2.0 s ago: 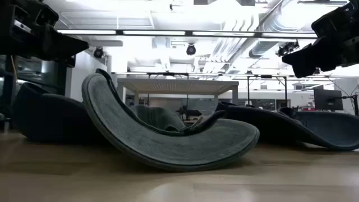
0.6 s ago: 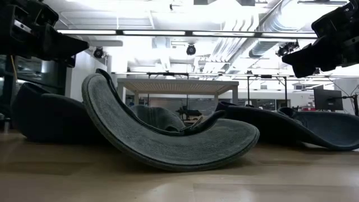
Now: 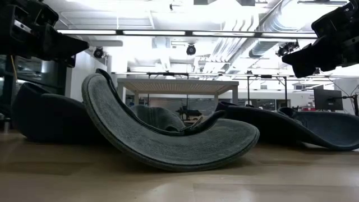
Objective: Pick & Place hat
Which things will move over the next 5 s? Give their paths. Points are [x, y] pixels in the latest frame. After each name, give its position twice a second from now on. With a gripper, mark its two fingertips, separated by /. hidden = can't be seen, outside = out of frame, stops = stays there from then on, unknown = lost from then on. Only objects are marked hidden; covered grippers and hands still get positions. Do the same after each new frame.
robot's right gripper: [284, 59]/[283, 60] [284, 59]/[283, 60] [285, 58]/[284, 59] [281, 61]/[281, 62] [295, 76]/[295, 77] [296, 95]/[297, 96] [281, 101]/[290, 104] [278, 114]/[287, 114] [282, 117]/[287, 117] [290, 115]/[291, 115] [288, 115]/[292, 115]

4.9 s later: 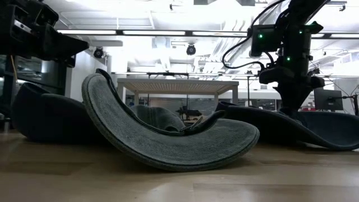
dark green cap: hidden hidden hidden [269, 84] [241, 35] [219, 36] [200, 53] [196, 61] [198, 69] [200, 72] [203, 73]
robot's right gripper: [289, 115]/[291, 115] [287, 118]/[294, 117] [291, 117]/[292, 117] [287, 79]/[288, 79] [265, 16]/[265, 16] [240, 9]/[240, 9] [229, 40]/[229, 40] [223, 57]/[223, 58] [224, 69]/[224, 70] [228, 77]/[228, 78] [228, 75]/[229, 81]

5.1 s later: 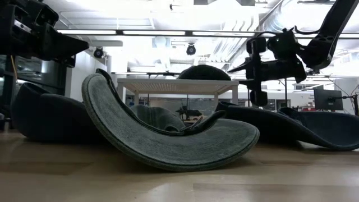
dark green cap: [204, 74] [204, 74] [205, 73] [207, 72] [209, 72] [210, 74] [211, 76] [209, 75] [208, 68] [204, 65] [200, 68]
robot's right gripper: [228, 73]/[229, 81] [228, 72]/[229, 82] [230, 67]/[231, 77] [231, 64]/[232, 74] [233, 66]/[234, 76] [234, 71]/[236, 81] [234, 78]/[236, 87] [234, 80]/[235, 84] [230, 70]/[230, 70] [231, 69]/[231, 69] [226, 70]/[226, 70]

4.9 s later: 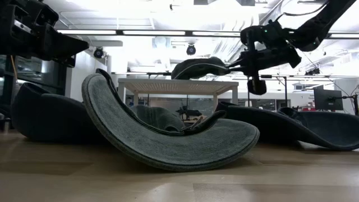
dark green cap: [200, 68] [200, 71] [202, 74] [204, 76] [204, 76] [204, 76] [204, 76] [203, 75] [203, 75] [201, 72] [200, 67]
robot's right gripper: [226, 68]/[226, 69] [226, 73]/[226, 74] [225, 70]/[229, 80] [227, 66]/[232, 79] [227, 48]/[228, 60] [223, 50]/[223, 52] [204, 58]/[205, 55] [205, 71]/[207, 64] [207, 71]/[209, 68] [210, 61]/[210, 60] [208, 58]/[208, 58]

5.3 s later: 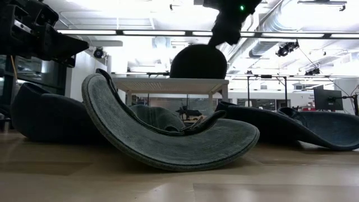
dark green cap: [199, 64] [192, 62] [188, 69] [193, 73] stops
robot's right gripper: [208, 47]/[208, 47] [201, 49]/[201, 49] [198, 61]/[198, 61] [203, 67]/[204, 66] [202, 71]/[203, 68] [204, 65]/[206, 62] [245, 64]/[248, 64] [287, 69]/[295, 73] [312, 81]/[321, 88] [322, 109]/[329, 116] [326, 117]/[332, 123]

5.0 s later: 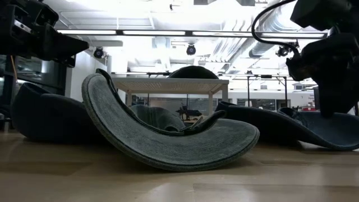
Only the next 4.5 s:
navy blue cap: [291, 127] [296, 127] [307, 116] [288, 45] [250, 29] [218, 13] [209, 2] hidden hidden hidden
faded gray denim cap: [169, 126] [168, 126] [159, 128] stops
robot's left gripper: [87, 47]/[87, 47] [87, 47]/[87, 47] [87, 47]/[87, 47] [90, 48]/[90, 48] [87, 38]/[87, 38] [94, 32]/[94, 31] [112, 23]/[107, 5] outside outside outside
robot's right gripper: [326, 117]/[332, 123] [328, 119]/[328, 119] [338, 95]/[338, 96] [315, 32]/[315, 32] [271, 7]/[271, 7] [246, 14]/[246, 14] outside outside outside [244, 2]/[244, 2]

